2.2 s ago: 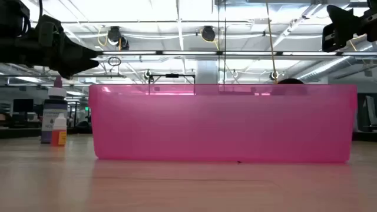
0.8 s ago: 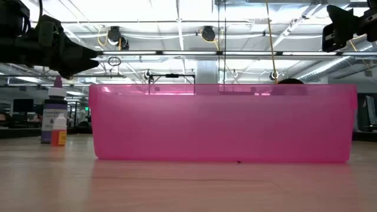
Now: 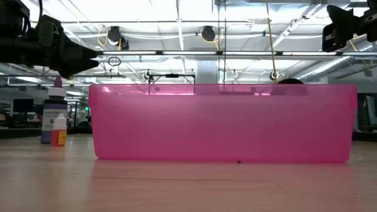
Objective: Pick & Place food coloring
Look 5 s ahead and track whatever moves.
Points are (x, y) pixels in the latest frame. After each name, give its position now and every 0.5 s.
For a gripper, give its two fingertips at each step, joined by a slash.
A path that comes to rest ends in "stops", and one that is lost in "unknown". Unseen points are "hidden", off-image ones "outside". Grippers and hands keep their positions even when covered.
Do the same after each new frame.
robot's right gripper: outside/(326, 17) outside/(326, 12) outside (299, 3)/(295, 18) (281, 46)/(286, 48) (281, 97)/(286, 97) (279, 118)/(283, 117) (277, 125)/(281, 123) (280, 124)/(282, 122) (280, 123)/(281, 122) (263, 86)/(264, 87)

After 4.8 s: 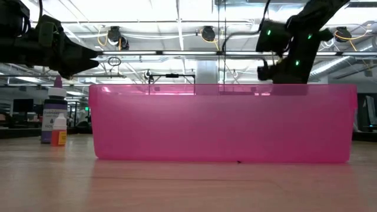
robot's right gripper: (274, 109)/(275, 108) (252, 62)/(252, 63) (258, 97)/(256, 98) (218, 107)/(217, 107) (214, 127)/(213, 126) (216, 129)/(213, 126) (226, 69)/(223, 70) (242, 80)/(240, 79) (237, 104)/(236, 101) (239, 116)/(239, 113) (237, 122)/(236, 119)

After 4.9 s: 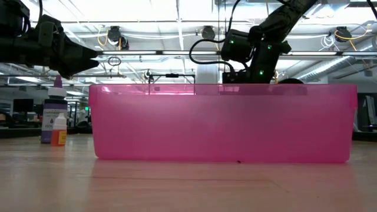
robot's right gripper: (238, 121)/(238, 118) (238, 125)/(238, 122) (238, 127)/(238, 124) (236, 125)/(236, 124) (221, 85)/(221, 85) (221, 94)/(219, 94) (233, 128)/(230, 126) (237, 123)/(228, 120) (219, 54)/(219, 52) (214, 67)/(216, 66) (226, 108)/(228, 107)

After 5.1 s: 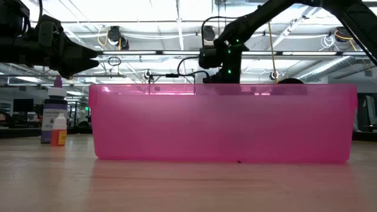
robot's right gripper: (227, 112)/(229, 110) (224, 120)/(226, 118) (224, 124)/(226, 122) (227, 125)/(229, 123) (228, 125)/(230, 123) (228, 124)/(229, 123) (227, 124)/(228, 123) (225, 124)/(226, 124) (223, 103)/(223, 103) (222, 60)/(220, 61) (248, 86)/(245, 87)

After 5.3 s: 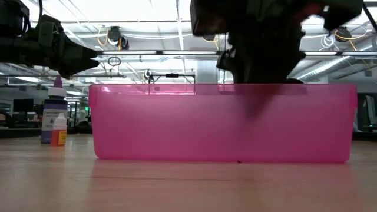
dark food coloring bottle: (248, 131) (246, 140) stops
small orange-red food coloring bottle: hidden hidden hidden hidden hidden hidden hidden hidden hidden (215, 44) (205, 55)
robot's right gripper: (248, 117)/(244, 117) (247, 125)/(240, 124) (250, 76)/(243, 83) (218, 39)/(220, 44) (228, 90)/(233, 89) (233, 117)/(237, 115) (231, 124)/(237, 123) (233, 125)/(238, 124) (235, 124)/(236, 124) (221, 72)/(222, 72) (196, 23)/(196, 26)

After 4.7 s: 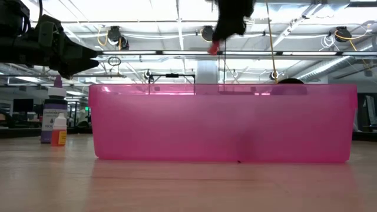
small orange-red food coloring bottle: (215, 44) (198, 62) hidden hidden hidden hidden hidden hidden hidden hidden hidden
robot's right gripper: (212, 36)/(212, 38) (196, 52)/(195, 53) (212, 121)/(211, 121) (213, 129)/(211, 128) (208, 115)/(206, 114) (202, 60)/(203, 59) (212, 87)/(216, 86) (213, 112)/(216, 110) (220, 126)/(223, 124) (216, 127)/(219, 125) (215, 126)/(218, 125)

